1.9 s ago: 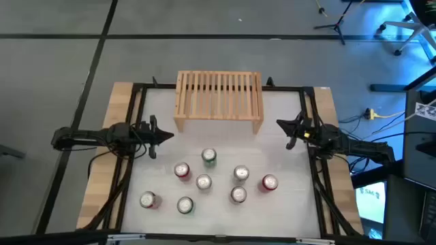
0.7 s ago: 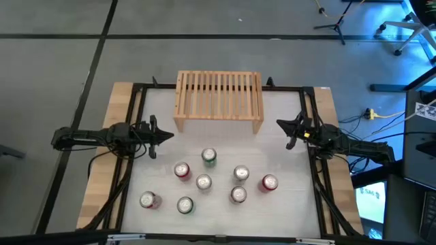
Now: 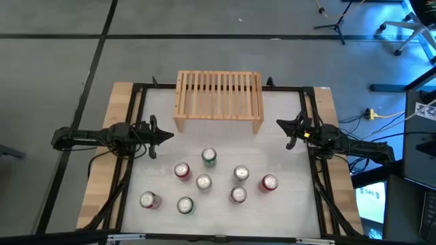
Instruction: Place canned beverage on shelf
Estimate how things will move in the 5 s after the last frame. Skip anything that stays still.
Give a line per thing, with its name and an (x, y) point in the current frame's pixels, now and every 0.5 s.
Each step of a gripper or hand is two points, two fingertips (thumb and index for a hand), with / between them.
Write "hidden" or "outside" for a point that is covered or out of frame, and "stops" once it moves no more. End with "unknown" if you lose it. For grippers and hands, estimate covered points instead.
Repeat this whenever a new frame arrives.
robot's right gripper: (277, 121)/(277, 121) (275, 125)/(275, 125) (275, 125)/(275, 124) (279, 129)/(278, 121) (292, 126)/(287, 114) (283, 130)/(280, 117) (274, 151)/(270, 137) (267, 176)/(264, 160) (269, 188)/(267, 172) (273, 189)/(271, 174) (271, 191)/(269, 176)

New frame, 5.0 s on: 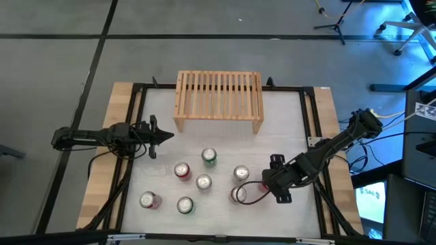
red soda can: (268, 184) (265, 187) (263, 189) (262, 190) (262, 191) (262, 191) (261, 191) stops
robot's right gripper: (271, 191)/(269, 176) (267, 194)/(265, 179) (266, 196)/(264, 181) (265, 199)/(263, 184) (265, 197)/(263, 184) (264, 196)/(262, 182) (262, 200)/(260, 185) stops

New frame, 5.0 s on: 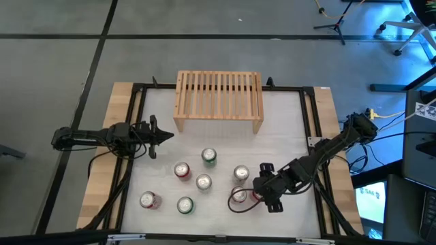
red soda can: (258, 193) (258, 193) (258, 193) (258, 193) (258, 193) (258, 193) (259, 193) (256, 181) (252, 158) (252, 130) (253, 105)
robot's right gripper: (260, 199)/(258, 185) (260, 202)/(258, 182) (258, 202)/(257, 184) (258, 202)/(256, 184) (257, 201)/(256, 186) (258, 202)/(257, 187) (261, 202)/(259, 187) (260, 192)/(256, 176) (253, 160)/(250, 145) (253, 133)/(249, 119) (255, 111)/(252, 97)

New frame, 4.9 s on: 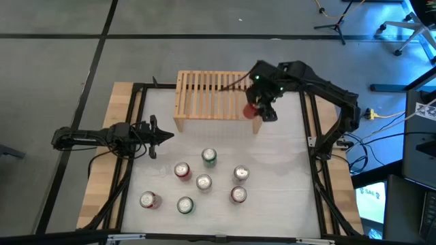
red soda can: (252, 108) (255, 93) (249, 95) (250, 93) (250, 91) (252, 86) stops
human hand: outside outside outside outside (279, 244)/(281, 240) (283, 243)/(285, 235) (285, 242)/(286, 232) (284, 242)/(285, 233) (284, 241)/(285, 232) (283, 238)/(285, 229) (287, 237)/(289, 230)
robot's right gripper: (254, 115)/(251, 101) (256, 100)/(255, 87) (250, 101)/(249, 88) (250, 101)/(248, 88) (251, 98)/(250, 85) (252, 91)/(252, 78) (252, 90)/(253, 78) (252, 90)/(253, 78) (252, 90)/(253, 78) (251, 91)/(253, 76) (253, 88)/(255, 73)

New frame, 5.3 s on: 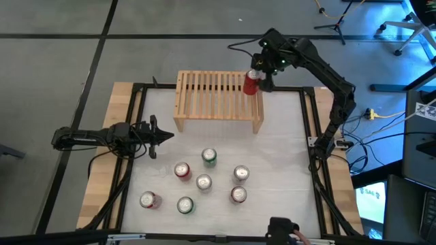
robot's left gripper: (175, 135)/(175, 135) (175, 135)/(175, 135) (168, 126)/(168, 126) (164, 116)/(163, 119) (166, 109)/(166, 113) (170, 108)/(167, 115) (189, 130)/(187, 139) (186, 149)/(183, 159) (188, 152)/(185, 162) (188, 151)/(185, 162) (189, 148)/(186, 162)
robot's right gripper: (255, 85)/(258, 69) (261, 89)/(263, 73) (257, 111)/(257, 93) (269, 136)/(268, 116) (266, 147)/(265, 128) (259, 155)/(258, 137) stops

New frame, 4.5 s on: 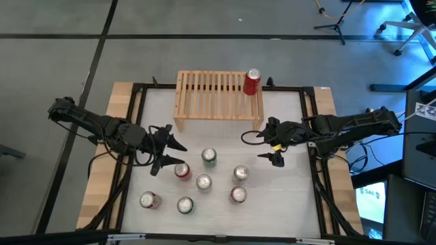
robot's left gripper: (188, 151)/(185, 162) (188, 148)/(186, 161) (196, 151)/(193, 165) (188, 156)/(186, 169) (183, 160)/(181, 173) (184, 161)/(183, 174) (185, 159)/(185, 172) (190, 161)/(191, 174) (185, 160)/(188, 172) (184, 163)/(186, 176) (184, 163)/(186, 176)

